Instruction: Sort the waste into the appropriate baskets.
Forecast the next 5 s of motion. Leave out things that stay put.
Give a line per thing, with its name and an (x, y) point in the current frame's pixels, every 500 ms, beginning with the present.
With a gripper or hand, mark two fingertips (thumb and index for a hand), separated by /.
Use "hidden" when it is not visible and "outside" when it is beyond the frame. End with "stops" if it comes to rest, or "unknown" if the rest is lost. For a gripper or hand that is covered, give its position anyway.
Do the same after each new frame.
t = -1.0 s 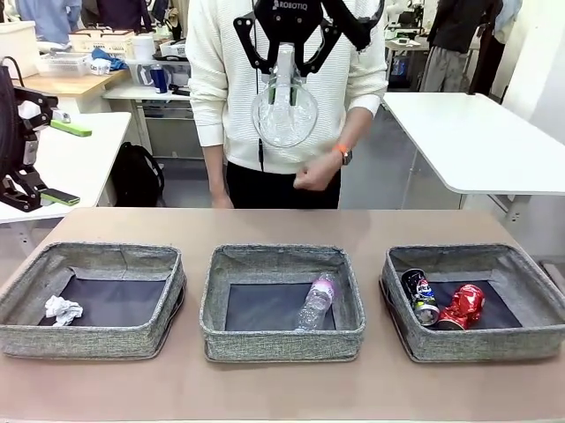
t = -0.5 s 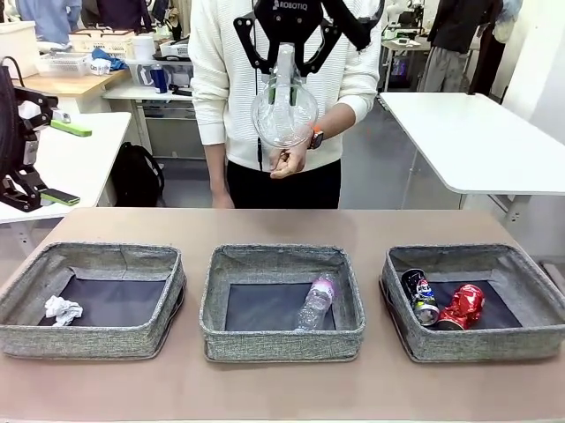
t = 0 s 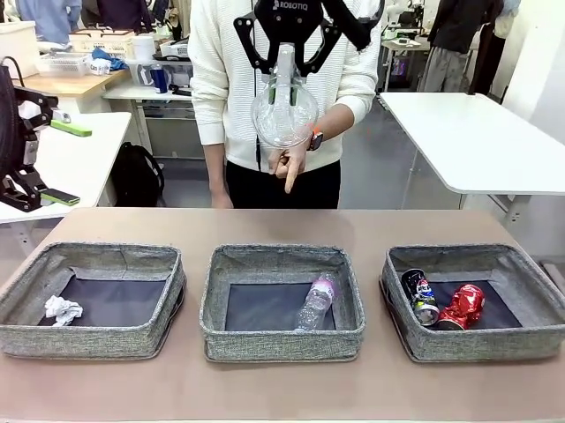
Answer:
clear plastic cup: (284, 103) (282, 133) (283, 216) (282, 279) (265, 296) (255, 305) (255, 306) stops
hand on the left: (232, 215)/(225, 229) (231, 215)/(224, 229) (230, 215)/(223, 229) (230, 215)/(223, 229) (230, 215)/(223, 229) (226, 216)/(219, 230) (217, 218)/(211, 232) (209, 219)/(203, 234) (204, 219)/(198, 234) (207, 219)/(201, 234) (217, 218)/(211, 232)
hand on the right: (276, 174)/(288, 192) (276, 175)/(286, 194) (276, 175)/(286, 194) outside (274, 177)/(284, 195) outside outside (313, 218)/(319, 232) (310, 218)/(316, 233) (311, 218)/(318, 232) (316, 218)/(323, 232)
robot's right gripper: (291, 103)/(274, 101) (291, 112)/(275, 111) (285, 216)/(271, 215) (290, 262)/(276, 261) (300, 254)/(273, 252) (315, 248)/(265, 243) (316, 244)/(266, 235) (346, 203)/(317, 158) (418, 187)/(428, 127) stops

